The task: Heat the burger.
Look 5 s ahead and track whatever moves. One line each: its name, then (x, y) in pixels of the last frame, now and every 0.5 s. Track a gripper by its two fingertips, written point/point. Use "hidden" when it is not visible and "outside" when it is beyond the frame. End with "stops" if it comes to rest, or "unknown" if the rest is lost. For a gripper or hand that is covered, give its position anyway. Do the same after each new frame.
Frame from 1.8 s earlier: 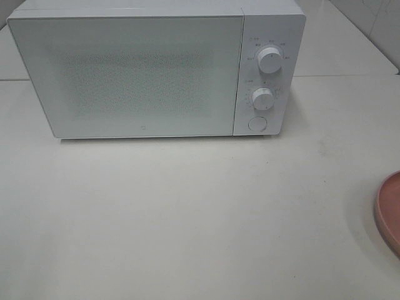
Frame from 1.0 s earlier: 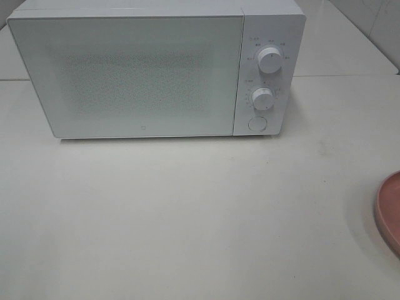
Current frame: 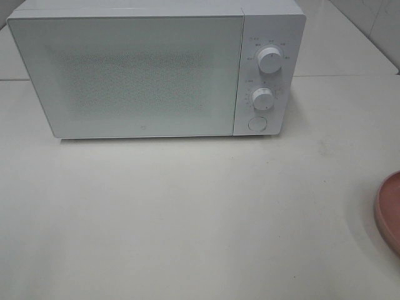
black robot gripper: outside outside (343, 102)/(348, 97) (318, 108)/(323, 102) (300, 124)/(305, 119) (282, 141)/(287, 136) (290, 138)/(294, 137) (300, 145)/(301, 148) (297, 142)/(297, 146) (281, 143)/(281, 146) (271, 134)/(271, 137)

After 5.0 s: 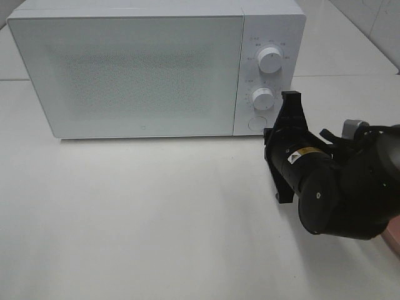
white microwave door: (132, 77) (132, 77) (132, 77) (132, 77) (132, 77) (132, 77) (127, 83) (99, 108) (72, 133) (51, 150) (42, 153)
black robot gripper: (271, 134)/(271, 137) (265, 127)/(265, 131) (262, 127)/(262, 131) (260, 126)/(260, 130) (258, 124)/(258, 127) (257, 124)/(257, 127) (257, 123)/(257, 127) (256, 123)/(256, 126) (255, 122)/(255, 126) (256, 123)/(256, 127) (260, 127)/(260, 130)

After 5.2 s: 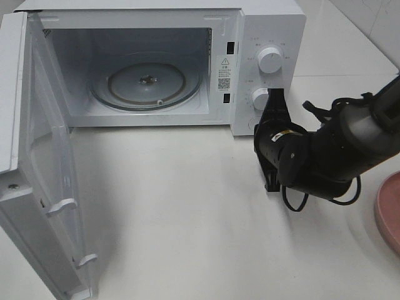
black robot gripper: (261, 128)/(261, 132) (264, 141)/(266, 144) (265, 179)/(270, 176) (296, 198)/(307, 190) (334, 209)/(357, 194) (359, 214)/(391, 195) (356, 222)/(391, 203) (354, 231)/(391, 210) (362, 233)/(394, 214) (379, 231)/(389, 222) (391, 241)/(399, 230)

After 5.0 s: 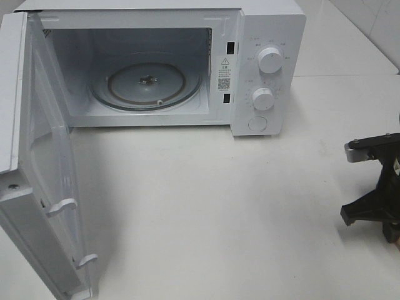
pink plate: (399, 212) (399, 210) (399, 211) (399, 214) (399, 219) (378, 222) (340, 216) (301, 211) (263, 205) (250, 197) (236, 188)
burger: hidden hidden hidden hidden hidden (365, 185) (324, 181) (283, 176) (242, 172) (227, 166) (211, 161)
black robot gripper: (391, 241)/(399, 230) (395, 239)/(399, 229) (393, 245)/(399, 235) (383, 255)/(390, 245) (371, 274)/(377, 262) (349, 276)/(355, 265) (322, 271)/(327, 259) (296, 266)/(299, 253) (269, 261)/(271, 247) (261, 250)/(263, 237) (253, 240)/(255, 226)

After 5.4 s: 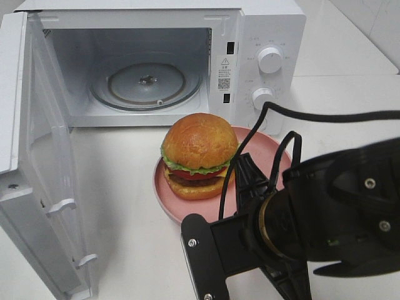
pink plate: (225, 181) (208, 175) (194, 166) (187, 148) (179, 131) (170, 122) (161, 113) (151, 104) (140, 97) (139, 93) (138, 87)
burger: (199, 156) (182, 152) (168, 145) (163, 125) (157, 108) (150, 99) (142, 90) (134, 82) (124, 76) (123, 72) (123, 66)
black robot gripper: (246, 231)/(248, 218) (236, 217)/(238, 204) (226, 201)/(228, 189) (220, 181)/(222, 169) (213, 162)/(214, 151) (200, 150)/(202, 140) (188, 139)/(190, 129) (175, 129)/(177, 119) (161, 120)/(163, 110) (155, 115)/(156, 106) (150, 108)/(151, 99)

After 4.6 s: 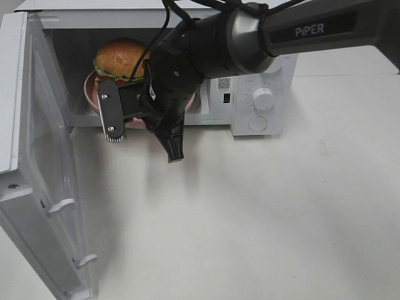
pink plate: (139, 92) (138, 85) (136, 78) (134, 75) (134, 78) stops
burger: (124, 71) (123, 64) (122, 57) (121, 55) (121, 59) stops
black robot gripper: (154, 114)/(155, 105) (150, 107)/(151, 98) (145, 99)/(146, 90) (142, 97)/(142, 87) (141, 100)/(141, 88) (140, 107)/(140, 80) (139, 117)/(139, 69) (147, 127)/(146, 65) (169, 140)/(171, 71) (205, 159)/(215, 88) (257, 186)/(277, 116)

